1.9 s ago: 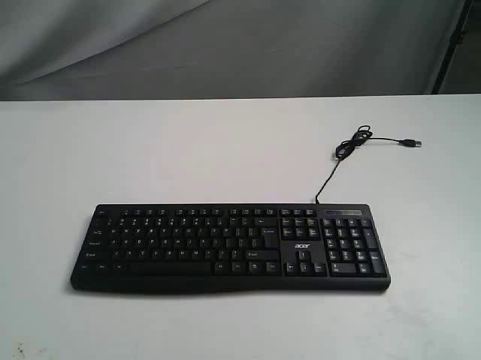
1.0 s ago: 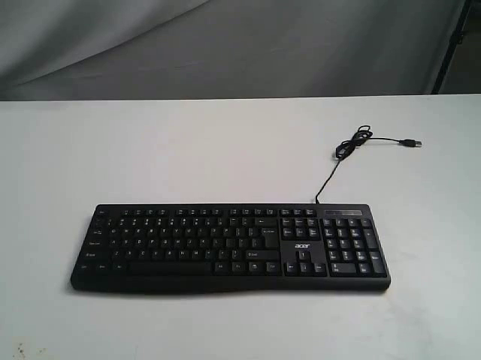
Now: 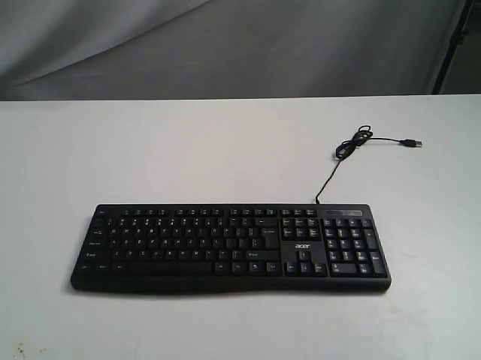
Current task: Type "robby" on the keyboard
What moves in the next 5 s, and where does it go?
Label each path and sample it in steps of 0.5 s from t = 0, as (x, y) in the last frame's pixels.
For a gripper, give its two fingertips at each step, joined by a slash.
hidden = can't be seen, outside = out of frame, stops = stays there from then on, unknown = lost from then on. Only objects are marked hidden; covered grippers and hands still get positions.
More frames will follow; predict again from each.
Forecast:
robot's right gripper: outside outside outside (140, 190)/(140, 190) (131, 214)/(131, 214) (142, 214)/(142, 214) (143, 213)/(143, 213) (146, 219)/(146, 219) (146, 221)/(146, 221) (146, 226)/(146, 226) (145, 227)/(145, 227)

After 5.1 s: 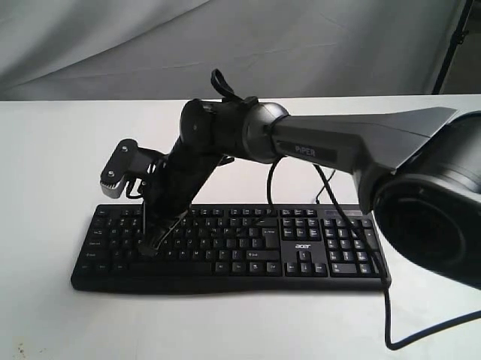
robot's right gripper: (145, 229)/(145, 229) (145, 214)/(145, 214) (186, 216)/(186, 216) (205, 217)/(205, 217) (206, 220)/(206, 220) (206, 220)/(206, 220) (208, 223)/(208, 223) (208, 225)/(208, 225) (204, 220)/(204, 220) (150, 247)/(150, 247) (158, 247)/(158, 247)

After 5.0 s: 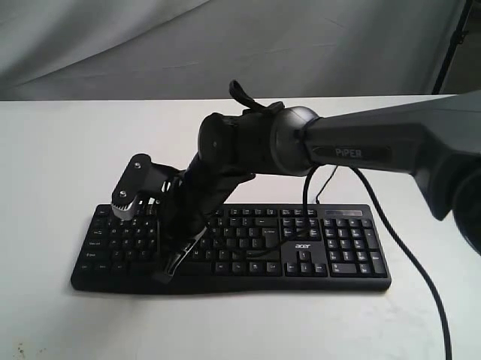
robot's right gripper: (158, 247)/(158, 247) (160, 245)/(160, 245) (161, 244)/(161, 244) (163, 248)/(163, 248) (161, 244)/(161, 244) (163, 251)/(163, 251) (157, 241)/(157, 241) (168, 224)/(168, 224) stops

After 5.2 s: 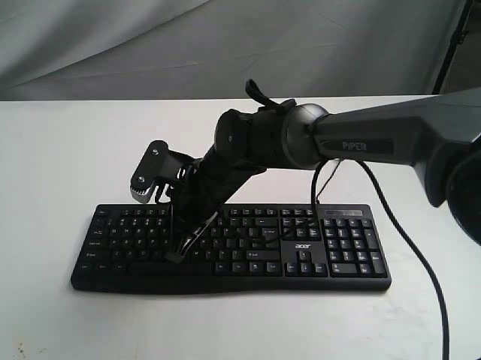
robot's right gripper: (170, 226)/(170, 226) (171, 228)/(171, 228) (168, 221)/(168, 221) (154, 163)/(154, 163) (208, 63)/(208, 63) (347, 33)/(347, 33) outside outside outside outside outside

